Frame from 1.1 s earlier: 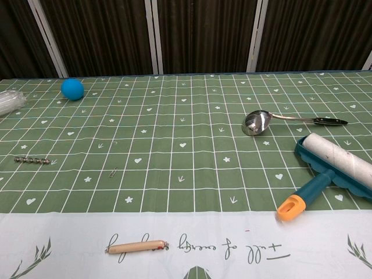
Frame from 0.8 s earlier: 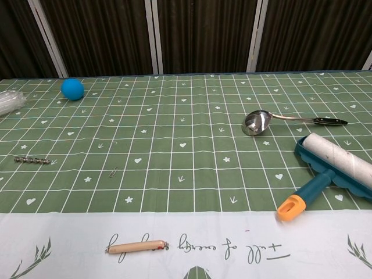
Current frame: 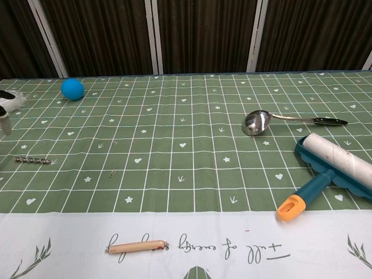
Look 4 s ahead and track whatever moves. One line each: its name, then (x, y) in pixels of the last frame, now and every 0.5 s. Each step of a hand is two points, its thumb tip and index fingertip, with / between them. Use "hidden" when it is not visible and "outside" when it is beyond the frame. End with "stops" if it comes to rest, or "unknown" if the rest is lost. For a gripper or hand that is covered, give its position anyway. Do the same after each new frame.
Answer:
chain of metal beads: (32, 160) (32, 160) (32, 160) (32, 160) (32, 160) (40, 155) (73, 136) (100, 131) (105, 146)
left robot hand: (0, 148)/(8, 134) (30, 159)/(35, 148) (44, 162)/(45, 154) (47, 164)/(47, 158) (48, 165)/(48, 159) (55, 158)/(56, 152) (82, 131)/(83, 126) (104, 119)/(104, 115) (109, 133)/(109, 129)

